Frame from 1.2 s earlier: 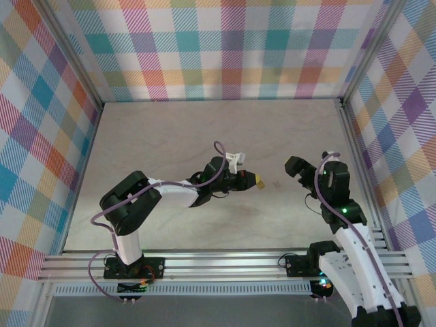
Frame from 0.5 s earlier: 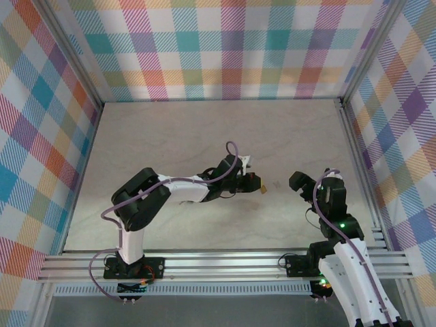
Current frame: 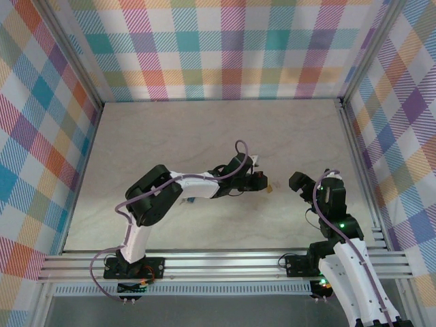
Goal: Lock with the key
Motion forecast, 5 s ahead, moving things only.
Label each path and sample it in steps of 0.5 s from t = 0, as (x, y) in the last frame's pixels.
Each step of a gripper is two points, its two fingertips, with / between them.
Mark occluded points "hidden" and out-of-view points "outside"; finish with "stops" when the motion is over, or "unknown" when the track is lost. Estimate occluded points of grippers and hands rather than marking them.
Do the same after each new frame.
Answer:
robot's left gripper: (268, 183)/(268, 183) (270, 183)/(270, 183) (271, 182)/(271, 182) (270, 183)/(272, 182) (267, 184)/(272, 184) (253, 174)/(266, 175) (228, 137)/(251, 144) (177, 151)/(204, 156) (158, 163)/(185, 163) (143, 167)/(169, 164) (131, 166)/(156, 160)
robot's right gripper: (296, 176)/(314, 188) (296, 175)/(315, 188) (296, 176)/(315, 188) (296, 176)/(314, 189) (296, 176)/(314, 189) (296, 176)/(314, 189) (296, 176)/(315, 189) (298, 172)/(317, 185) (293, 156)/(316, 161) (289, 158)/(313, 157) (283, 161)/(306, 158)

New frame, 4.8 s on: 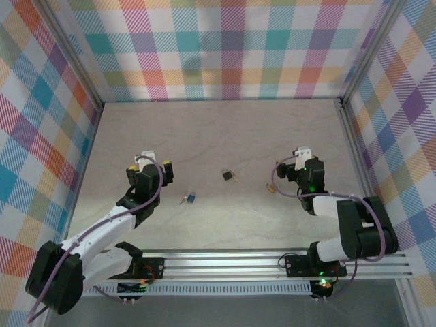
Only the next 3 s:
robot's left gripper: (137, 167)/(163, 163) (123, 167)/(148, 160) (128, 167)/(151, 162) (138, 163)/(160, 160) (139, 161)/(162, 159) stops

